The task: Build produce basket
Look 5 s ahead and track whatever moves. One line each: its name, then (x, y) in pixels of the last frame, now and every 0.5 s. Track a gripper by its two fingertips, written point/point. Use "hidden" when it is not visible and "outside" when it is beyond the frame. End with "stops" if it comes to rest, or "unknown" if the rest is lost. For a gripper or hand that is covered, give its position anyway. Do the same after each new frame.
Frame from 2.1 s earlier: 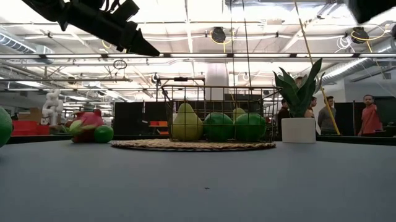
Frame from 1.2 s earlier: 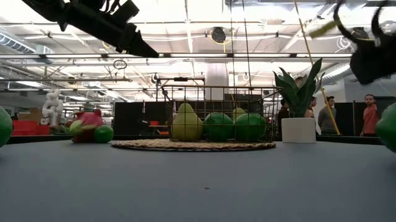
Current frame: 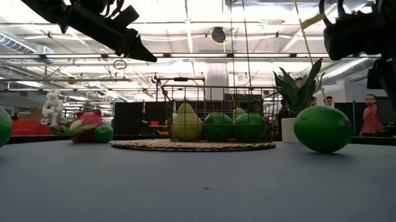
large green lime: (322, 129) (312, 129) (330, 129) (325, 129) (311, 124) (268, 106) (225, 89) (219, 101) (221, 117) stops
robot's left gripper: (154, 60)/(157, 60) (154, 60)/(157, 60) (153, 61)/(156, 63) (152, 63)/(155, 64) (151, 64)/(155, 65) (152, 63)/(156, 64) (152, 62)/(156, 62) (152, 61)/(157, 61) (157, 70)/(161, 71) (164, 69)/(168, 69) (167, 64)/(170, 65)
robot's right gripper: outside (295, 77)/(290, 92) (334, 118)/(306, 123) (331, 126)/(305, 127) (306, 113)/(291, 115) (217, 25)/(220, 29) (209, 76)/(219, 77) (208, 84)/(222, 84) (206, 68)/(216, 67) outside/(242, 17) outside

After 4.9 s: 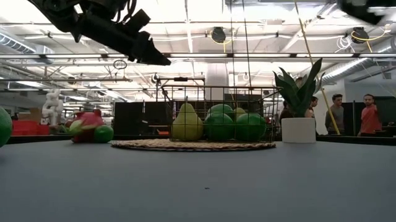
robot's left gripper: (167, 64)/(171, 64) (165, 66)/(170, 66) (162, 74)/(166, 74) (163, 72)/(167, 72) (164, 71)/(167, 72) (164, 71)/(168, 71) stops

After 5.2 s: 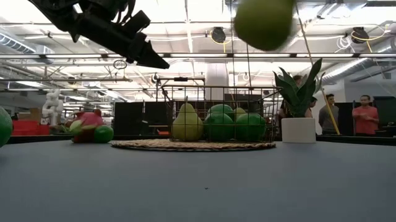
green pear: (265, 17) (217, 53) (207, 75) (206, 95) (202, 111) stops
robot's left gripper: (167, 67)/(170, 67) (157, 38)/(159, 35) (155, 40)/(157, 38) (155, 39)/(157, 37) (152, 48)/(153, 46) (142, 67)/(146, 66) (116, 87)/(123, 89) (103, 107)/(114, 109) (108, 122)/(117, 121) (95, 127)/(101, 124) (52, 120)/(59, 122)
robot's right gripper: outside (220, 29)/(221, 29) (209, 60)/(209, 60) (209, 60)/(211, 61) (210, 25)/(217, 32) (206, 3)/(211, 10) outside/(202, 2) outside outside outside/(189, 4) outside

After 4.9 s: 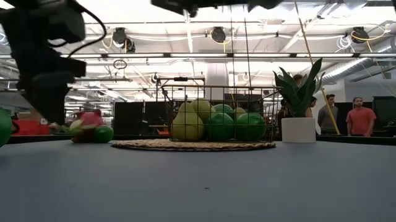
large green lime: (1, 127) (1, 127) (1, 127) hidden hidden hidden hidden hidden (87, 80) (145, 58) (181, 84)
robot's left gripper: (54, 122)/(62, 125) (36, 119)/(38, 121) (24, 122)/(16, 123) (1, 126)/outside (3, 115)/outside outside outside outside (69, 117)/(34, 123) (174, 58)/(171, 65) (199, 76)/(204, 77)
robot's right gripper: outside/(150, 0) (76, 13)/(93, 24) (30, 85)/(56, 87) (2, 105)/(47, 106) (57, 132)/(84, 127) (81, 153)/(102, 148) (91, 132)/(111, 136) (88, 134)/(112, 139) (129, 143)/(146, 134) (202, 56)/(208, 63) (245, 34)/(245, 52)

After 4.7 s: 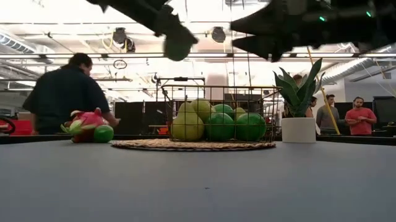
large green lime: (178, 47) (184, 109) stops
pink dragon fruit: (87, 127) (87, 127) (87, 127) (87, 127) (87, 127) (83, 126) (76, 124) (95, 109) (146, 79) (176, 67) (174, 83)
robot's left gripper: (195, 43)/(197, 44) (197, 84)/(203, 85) (178, 61)/(187, 61) (112, 81)/(129, 83) (97, 98)/(116, 105) (82, 117)/(102, 125) (79, 132)/(97, 138) (101, 106)/(115, 106) (164, 50)/(172, 42) (189, 67)/(198, 56) (186, 70)/(198, 57)
robot's right gripper: (227, 29)/(230, 45) (244, 36)/(245, 53) (244, 36)/(244, 55) (244, 44)/(245, 65) (246, 43)/(246, 65) (246, 54)/(247, 75) (246, 55)/(247, 76) (245, 57)/(248, 78) (245, 62)/(250, 80) stops

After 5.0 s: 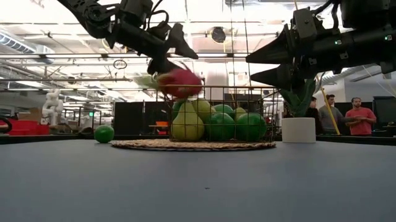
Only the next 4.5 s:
small green lime: (104, 134) (104, 134) (104, 134) (104, 134) (103, 134) (104, 131) (137, 106) (178, 76) (211, 57) (215, 82)
robot's left gripper: (186, 70)/(198, 57) (163, 49)/(173, 38) (106, 100)/(126, 101) (94, 123)/(118, 120) (94, 139)/(119, 137) (101, 141)/(114, 140) (136, 94)/(145, 93) (170, 45)/(177, 41) (218, 64)/(225, 63) (217, 88)/(224, 90)
robot's right gripper: (245, 62)/(250, 80) (245, 61)/(250, 79) (245, 60)/(250, 80) (245, 60)/(250, 80) (245, 60)/(250, 80) (245, 61)/(250, 80) (245, 63)/(250, 82) (245, 66)/(251, 84) (246, 70)/(254, 83) (247, 77)/(256, 89)

